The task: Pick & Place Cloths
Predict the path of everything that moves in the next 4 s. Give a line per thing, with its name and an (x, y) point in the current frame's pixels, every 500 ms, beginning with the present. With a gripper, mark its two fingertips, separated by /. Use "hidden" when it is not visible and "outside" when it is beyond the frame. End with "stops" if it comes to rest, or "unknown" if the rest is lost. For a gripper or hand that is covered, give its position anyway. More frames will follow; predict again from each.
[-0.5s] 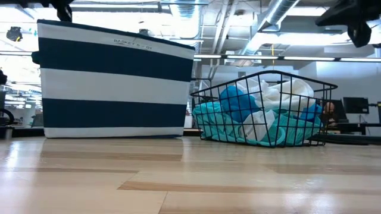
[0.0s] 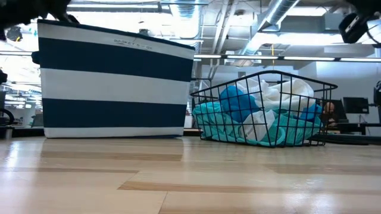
robot's right gripper: outside outside (319, 44)/(319, 44) (315, 47)/(314, 48) stops

